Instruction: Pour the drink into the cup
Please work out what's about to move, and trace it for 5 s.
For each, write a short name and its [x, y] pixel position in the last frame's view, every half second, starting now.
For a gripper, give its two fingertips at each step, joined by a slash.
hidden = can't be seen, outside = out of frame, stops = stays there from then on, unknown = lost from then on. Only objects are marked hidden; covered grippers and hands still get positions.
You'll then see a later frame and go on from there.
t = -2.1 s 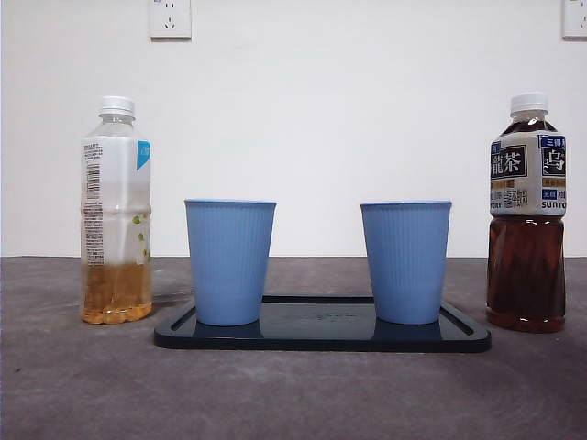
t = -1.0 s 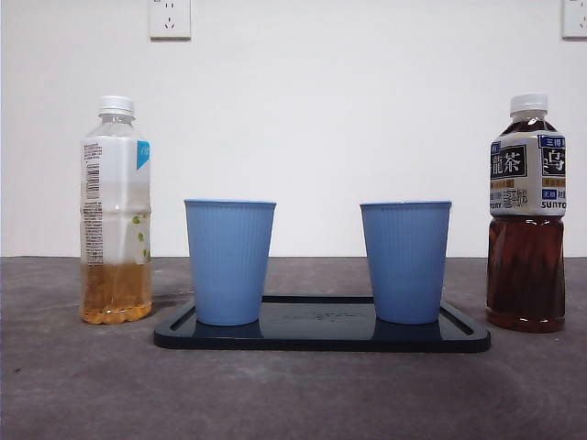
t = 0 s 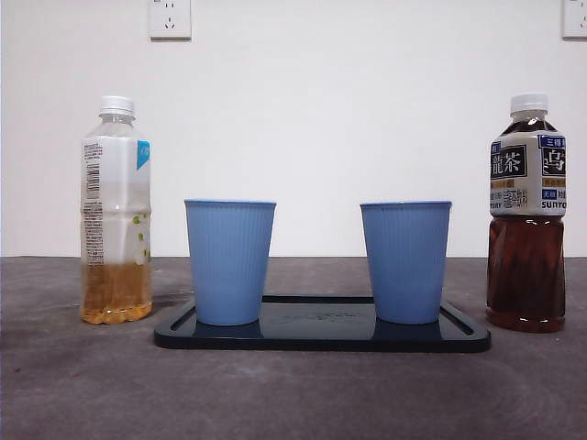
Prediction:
dark oolong tea bottle: [526, 214] [526, 214] [526, 214] [526, 214] [527, 214] [531, 215] [549, 195] [553, 112] [535, 98] [519, 115] [513, 126]
right gripper: outside outside [552, 176]/[585, 202] [514, 216]/[578, 235] [490, 227]/[551, 241] [485, 229]/[531, 238] [514, 212]/[555, 217] [542, 138]/[572, 135] [548, 131]/[567, 123] [546, 142]/[559, 129] [545, 150]/[555, 136]

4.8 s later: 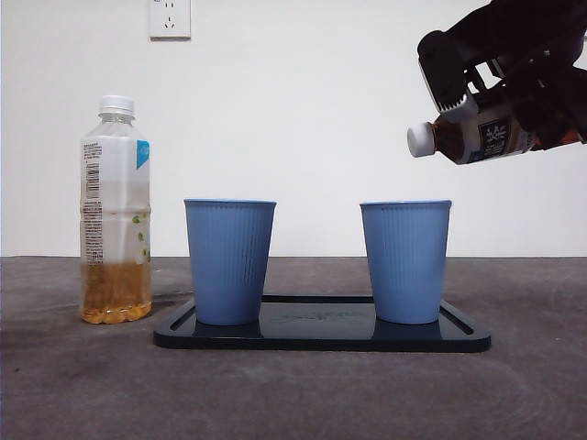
dark oolong tea bottle: [514, 125] [512, 129] [521, 95] [529, 117] [527, 170] [528, 215] [538, 214] stops
left gripper: outside outside outside outside outside outside outside [50, 86]/[5, 131] [108, 195]/[32, 221] [145, 218]/[75, 234] [146, 227]/[94, 235]
right gripper: [545, 148]/[556, 135] [544, 151]/[554, 138] [518, 121]/[545, 115] [498, 142]/[538, 144] [490, 191]/[532, 191] [488, 231]/[531, 231] [478, 243]/[557, 243] [502, 218]/[576, 223] [552, 161]/[585, 181] [569, 126]/[585, 153] [576, 112]/[585, 142]

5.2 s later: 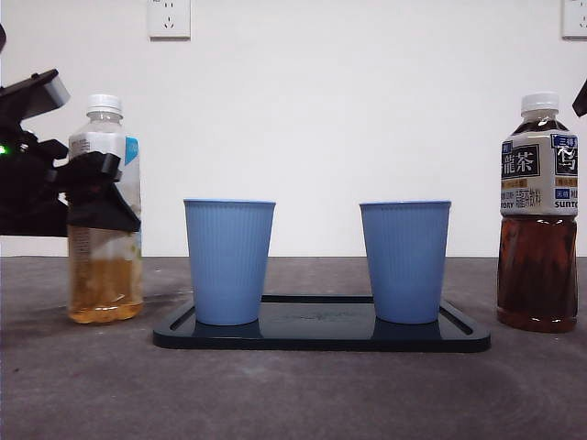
white-labelled bottle of amber drink: [105, 213] [54, 120] [64, 82] [78, 116] [84, 134] [92, 143] [82, 70] [78, 104] [98, 180] [104, 204] [108, 213]
left gripper: [138, 227]/[95, 233] [66, 149]/[34, 149] [56, 112]/[30, 113] [67, 143]/[47, 137] [70, 158]/[53, 148] [76, 167]/[61, 156] [95, 95]/[60, 96] [111, 116]/[67, 121] [127, 199]/[87, 202] [138, 220]/[95, 224] [144, 226]/[79, 233]
right gripper: [576, 112]/[585, 142] [567, 105]/[585, 136] [554, 92]/[585, 125] [545, 87]/[585, 120] stops

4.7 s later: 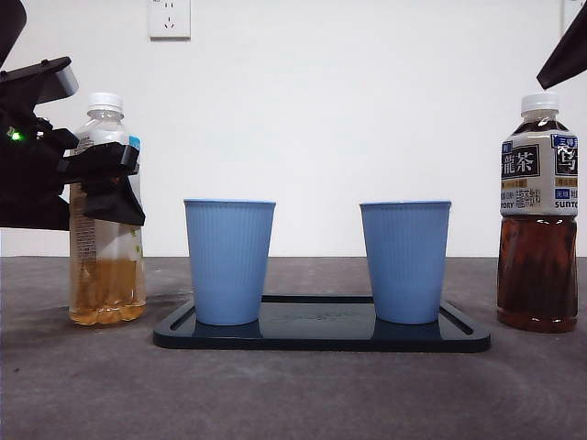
left gripper: [143, 222]/[94, 227] [145, 230]/[67, 238] [90, 196]/[13, 218] [18, 129]/[0, 163] [4, 114]/[0, 151] outside outside outside outside outside outside
right gripper: [540, 85]/[585, 118] [540, 85]/[585, 118] [539, 84]/[585, 117] [574, 108]/[585, 139] [580, 112]/[585, 143] [580, 111]/[585, 142] [580, 111]/[585, 142] [580, 111]/[585, 142] outside outside outside

